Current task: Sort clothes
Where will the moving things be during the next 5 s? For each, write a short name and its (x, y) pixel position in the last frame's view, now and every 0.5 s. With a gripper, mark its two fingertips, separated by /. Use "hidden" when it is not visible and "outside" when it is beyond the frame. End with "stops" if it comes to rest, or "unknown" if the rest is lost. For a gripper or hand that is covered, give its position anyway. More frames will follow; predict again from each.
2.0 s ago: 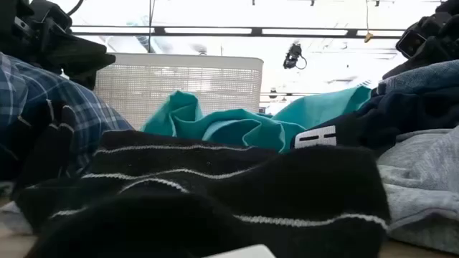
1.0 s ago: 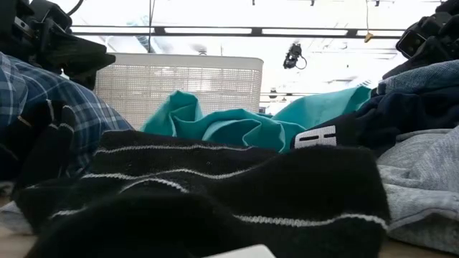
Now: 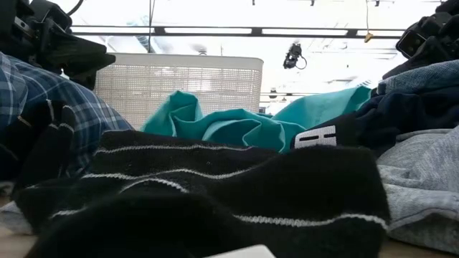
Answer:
robot's left gripper: (114, 59)/(105, 50) (114, 59)/(105, 50) (114, 59)/(105, 50) (114, 59)/(105, 50) (114, 59)/(105, 50) (114, 50)/(105, 39) (106, 1)/outside outside outside (190, 58)/(188, 45) (210, 148)/(212, 146)

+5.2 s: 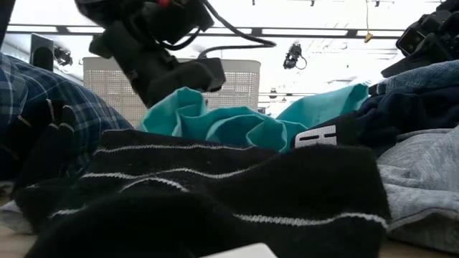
teal shorts: (252, 121) (233, 106) (236, 84) (260, 102) (273, 115) (273, 115) (265, 115) (242, 109) (222, 92) (220, 59) (214, 31)
navy underwear with lettered waistband: (384, 123) (384, 123) (384, 123) hidden hidden hidden hidden (377, 125) (365, 125) stops
black sock with white stripes: (212, 197) (219, 197) (219, 197) (221, 198) (222, 199) (222, 199) (222, 199) (205, 198) (178, 196) stops
robot's left gripper: (208, 171)/(211, 171) (223, 32)/(223, 32) outside outside outside outside (303, 100)/(312, 95) (265, 154)/(266, 155) outside outside outside
robot's right gripper: (379, 76)/(365, 92) (379, 76)/(365, 92) (379, 76)/(365, 92) (377, 70)/(363, 87) (376, 67)/(362, 84) stops

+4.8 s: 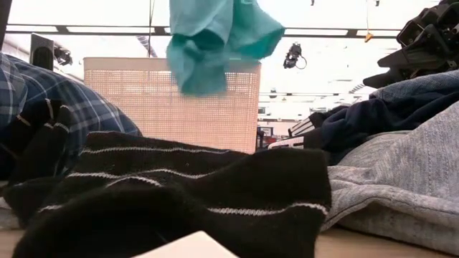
teal shorts: (217, 30) (209, 32) (195, 66) (181, 101) (176, 120) (176, 125) stops
blue plaid garment: (52, 115) (52, 115) (52, 115) (52, 115) (52, 115) (52, 115) (52, 115) (52, 115) (52, 115) (52, 120) (58, 100)
robot's left gripper: outside outside (187, 3)/(187, 3) (197, 79)/(197, 79) (176, 104)/(178, 103) (173, 61)/(176, 58) outside (72, 30)/(73, 15) (41, 56)/(35, 40) outside (7, 152)/(7, 151)

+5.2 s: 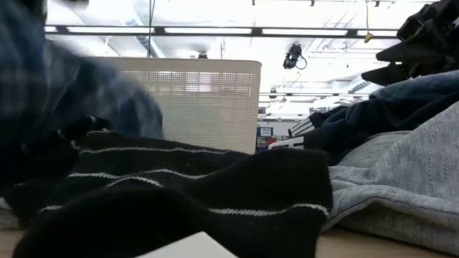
blue plaid garment: (61, 92) (95, 45) (163, 23) (159, 47) (159, 91) (163, 102) stops
robot's left gripper: (41, 68)/(41, 68) outside outside outside (183, 71)/(185, 70) (185, 68)/(187, 65) outside outside outside (169, 23)/(171, 13) (102, 39)/(97, 27)
robot's right gripper: (374, 59)/(360, 77) (374, 58)/(360, 76) (374, 58)/(360, 76) (374, 58)/(360, 76) (374, 58)/(360, 76) (374, 58)/(360, 76) (374, 58)/(360, 76) (371, 50)/(358, 71) (373, 5)/(359, 23) (347, 18)/(329, 34) (310, 81)/(303, 94)

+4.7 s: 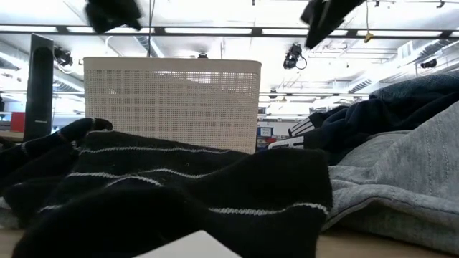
navy underwear with lettered waistband: (363, 125) (363, 125) (357, 119) (343, 83) (307, 63) (257, 53) (207, 43) (182, 55) hidden hidden hidden
black sock with white stripes: (178, 196) (178, 196) (178, 196) (178, 196) (180, 196) (182, 196) (185, 196) stops
robot's left gripper: (140, 28)/(140, 17) (86, 55)/(79, 43) (76, 62)/(61, 46) (64, 148)/(46, 142) (73, 185)/(56, 181) (78, 190)/(64, 188) (82, 189)/(67, 186) (83, 188)/(69, 185) (83, 187)/(71, 182) (79, 188)/(67, 182) (66, 181)/(66, 181)
robot's right gripper: (322, 32)/(308, 49) (317, 123)/(314, 129) (327, 95)/(327, 95) outside outside outside outside (199, 64)/(202, 66) (189, 116)/(208, 128) (202, 61)/(216, 74) outside

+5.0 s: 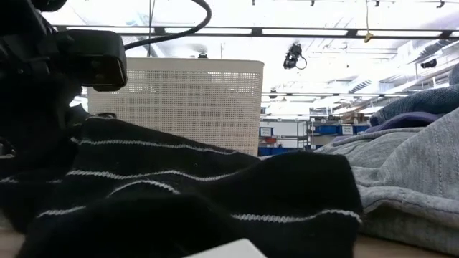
black sock with thin stripes: (53, 146) (68, 111) (157, 33) (190, 17) hidden hidden hidden hidden hidden hidden hidden
purple-grey sock: hidden hidden hidden hidden hidden hidden hidden hidden (256, 14) (243, 14) (218, 33)
robot's left gripper: (66, 181)/(66, 181) (80, 85)/(80, 85) outside (184, 8)/(185, 7) (178, 25)/(182, 20) (152, 17)/(154, 9) (115, 21)/(115, 8) (106, 28)/(103, 12) (87, 49)/(77, 30) (30, 104)/outside outside
robot's right gripper: outside outside outside (313, 26)/(312, 57) (247, 80)/(245, 98) (144, 142)/(156, 148) (121, 188)/(127, 186) (195, 67)/(195, 67) outside outside (199, 11)/(199, 11)

